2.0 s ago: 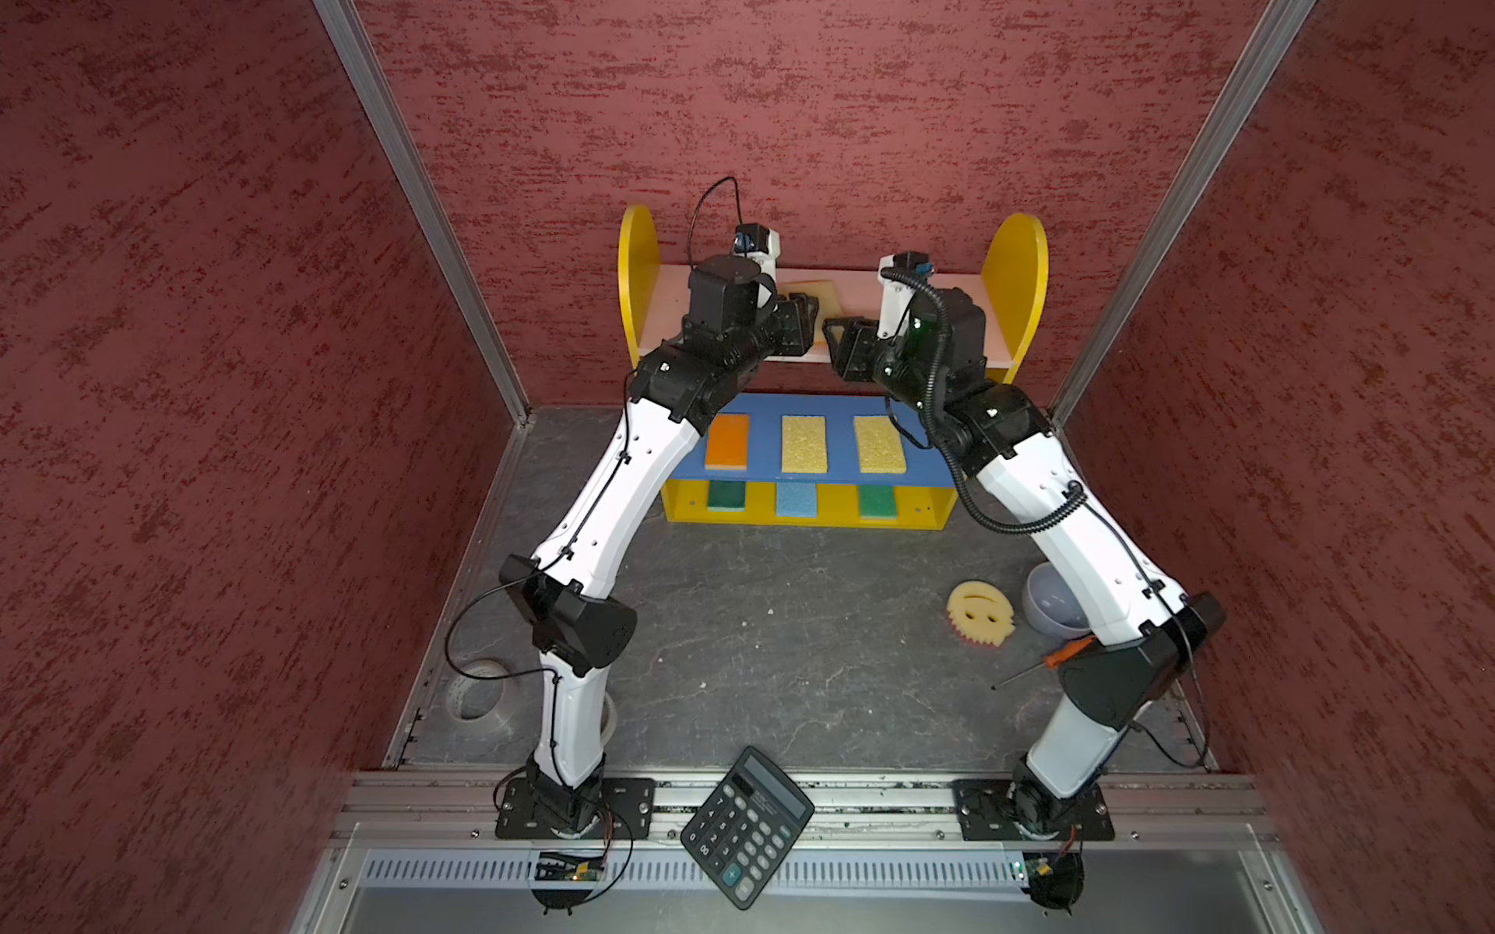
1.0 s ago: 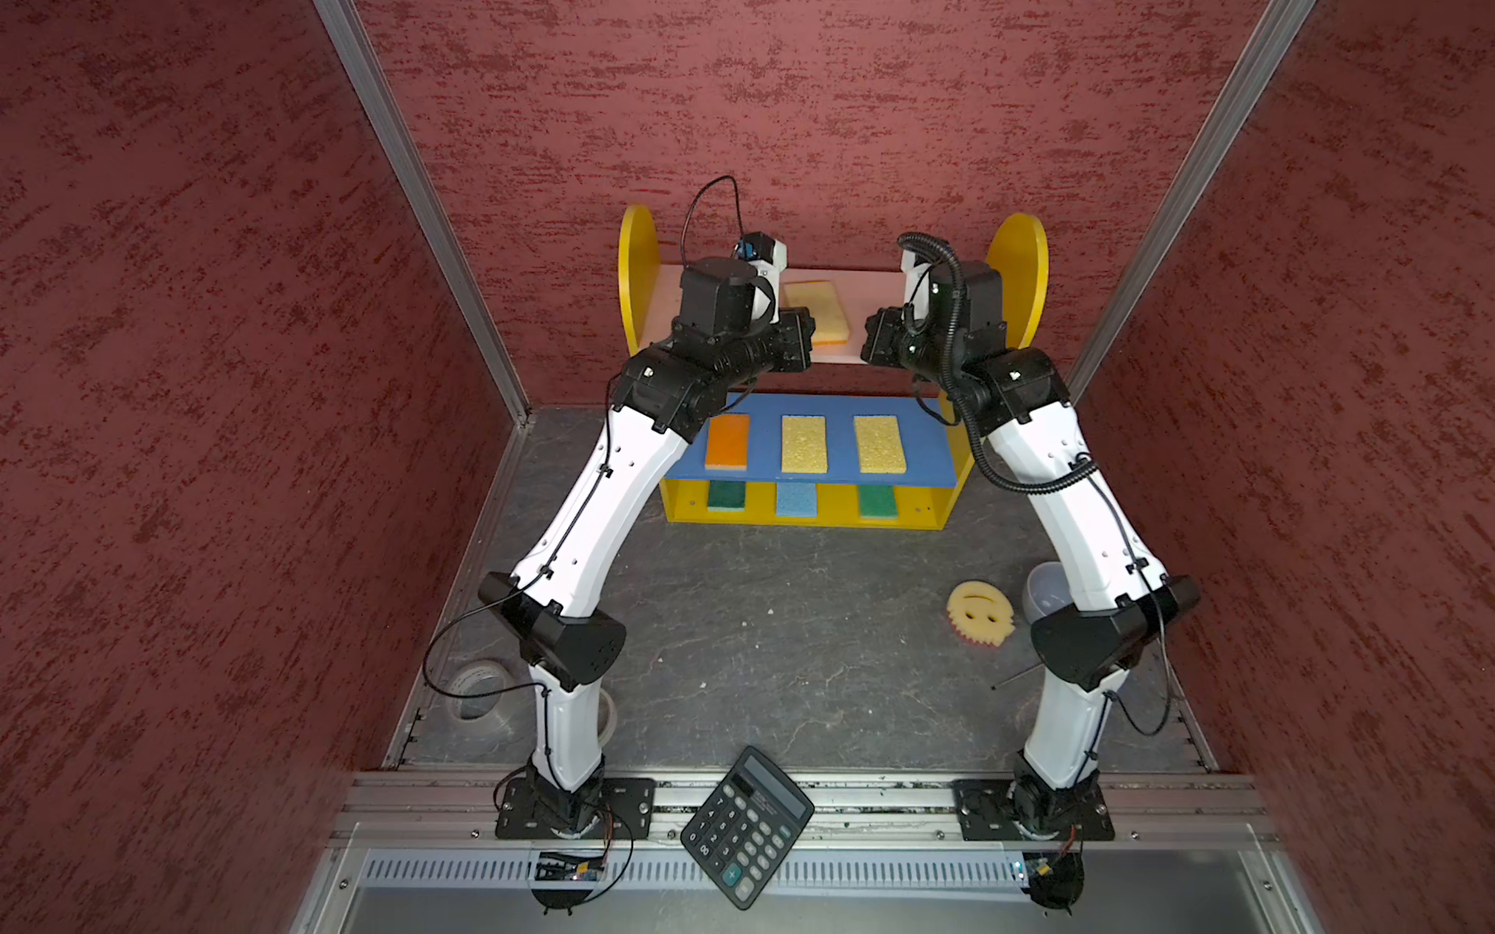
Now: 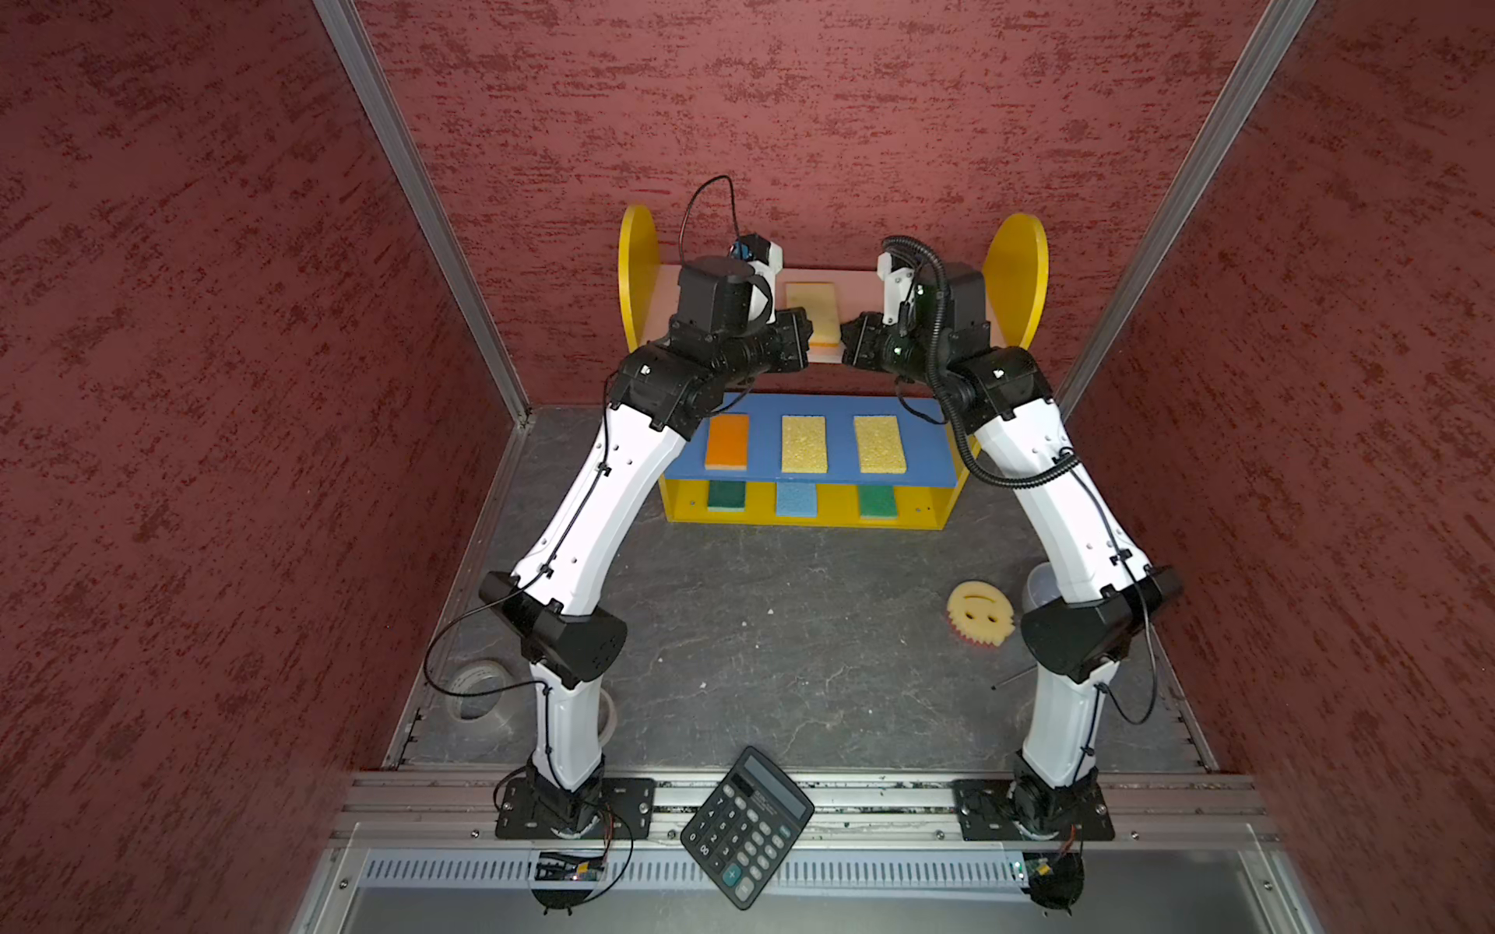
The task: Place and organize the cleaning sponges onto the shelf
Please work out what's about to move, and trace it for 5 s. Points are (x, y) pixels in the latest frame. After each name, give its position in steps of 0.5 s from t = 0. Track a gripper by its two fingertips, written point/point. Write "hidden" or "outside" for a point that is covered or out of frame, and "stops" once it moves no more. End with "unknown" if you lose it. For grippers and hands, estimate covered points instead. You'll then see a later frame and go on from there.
round yellow smiley sponge: (981, 614) (981, 614) (981, 614) (969, 606) (887, 595) (850, 593) (834, 591) (836, 564) (840, 534) (841, 500) (835, 493)
robot's left gripper: (809, 326)/(810, 326) (828, 381)/(837, 382) (832, 482)/(861, 491) (833, 544)/(863, 549) (809, 530)/(838, 530) (790, 547)/(818, 546) (794, 576)/(827, 574) (798, 596)/(827, 592) (786, 542)/(828, 536) (772, 499)/(821, 493) (803, 492)/(841, 487)
robot's right gripper: (841, 330)/(841, 330) (894, 379)/(894, 379) (933, 552)/(949, 555) (945, 610)/(965, 617) (821, 598)/(842, 601) (854, 570)/(881, 574) (840, 594)/(866, 599) (850, 596)/(850, 596) (860, 550)/(860, 550) (866, 504)/(866, 504) (851, 499)/(851, 499)

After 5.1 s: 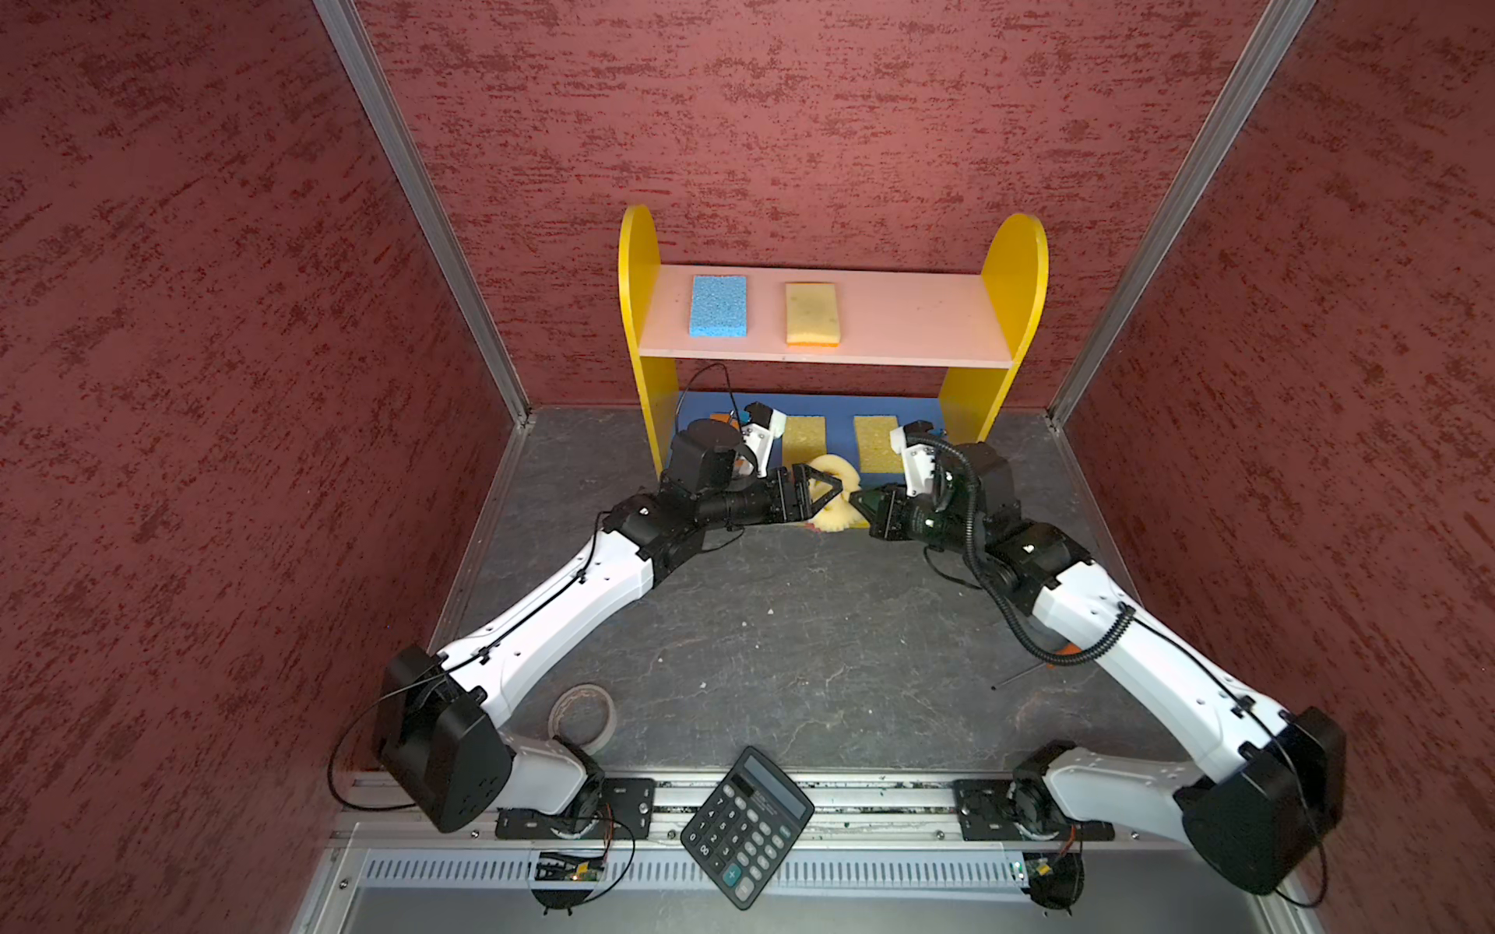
round yellow smiley sponge: (834, 493) (821, 474) (816, 454) (813, 443) (826, 396) (893, 292) (905, 282) (905, 294) (916, 296) (915, 304) (913, 311)
robot's left gripper: (807, 490)/(840, 485) (805, 472)/(810, 471) (797, 451)/(801, 449) (797, 442)/(801, 439) (768, 435)/(800, 418) (666, 419)/(720, 416) (651, 447)/(710, 440) stops
robot's right gripper: (850, 498)/(850, 498) (847, 487)/(861, 488) (849, 453)/(870, 452) (830, 434)/(846, 434) (845, 396)/(845, 396) (945, 280)/(945, 280) (924, 290)/(924, 290) (943, 293)/(943, 293) (953, 291)/(953, 291) (946, 302)/(954, 305) (944, 300)/(962, 307)

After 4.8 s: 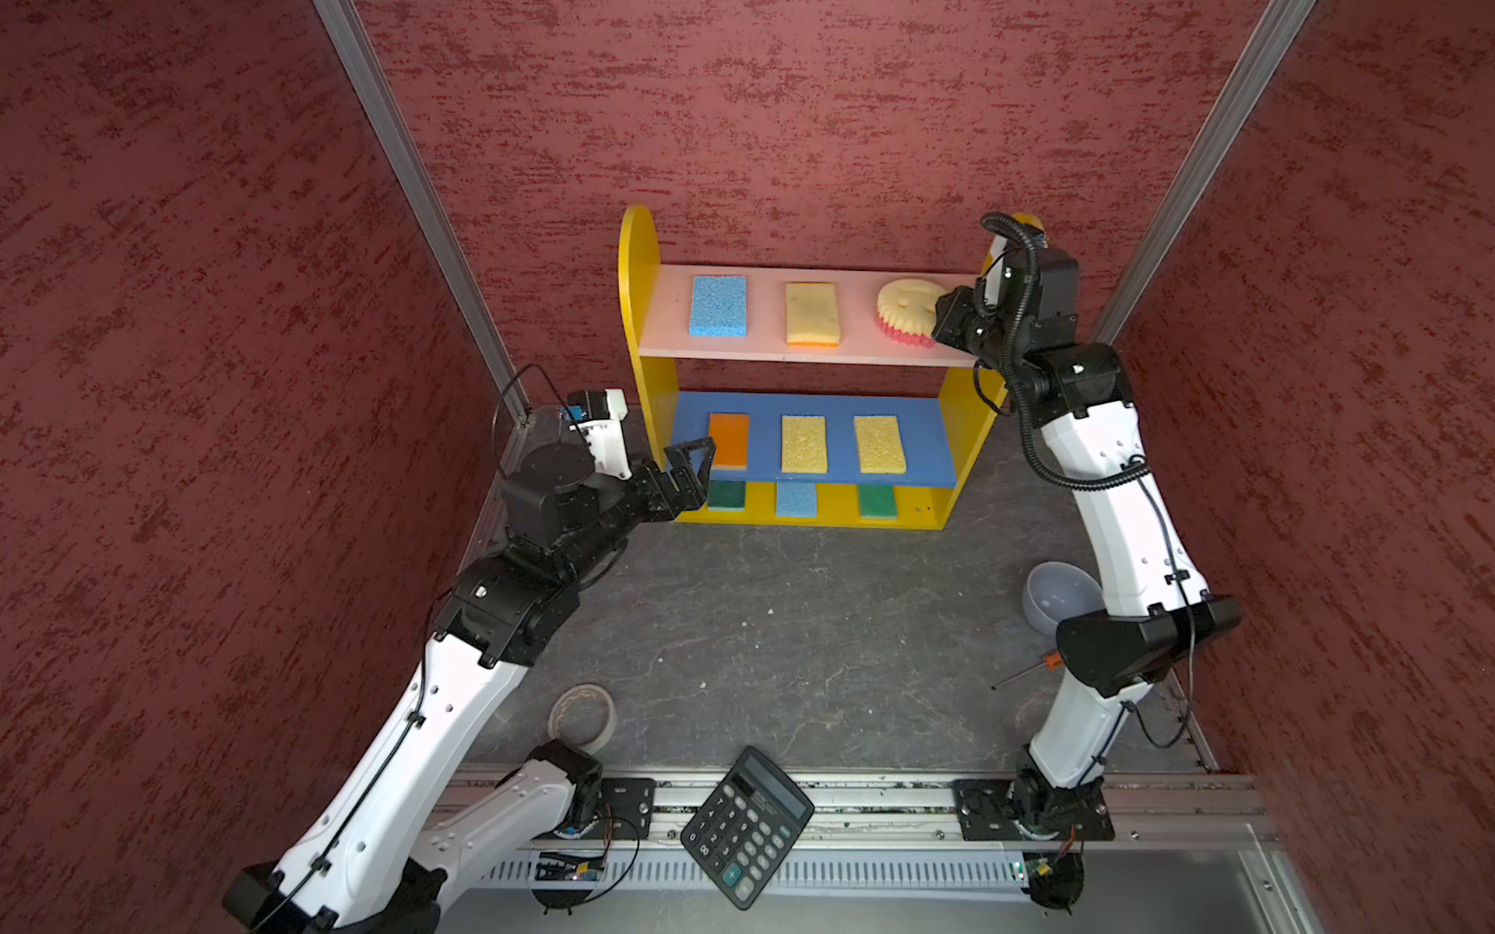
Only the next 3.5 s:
robot's left gripper: (653, 452)/(711, 443) (655, 454)/(712, 444) (634, 450)/(695, 441) (602, 494)/(668, 494) (586, 538)/(644, 535) (581, 521)/(638, 517) stops
robot's right gripper: (944, 300)/(959, 306) (942, 295)/(968, 304) (934, 326)/(989, 345) (943, 475)/(999, 482) (967, 537)/(1027, 548) (991, 534)/(1048, 553) (996, 515)/(1050, 533) (979, 515)/(1035, 524)

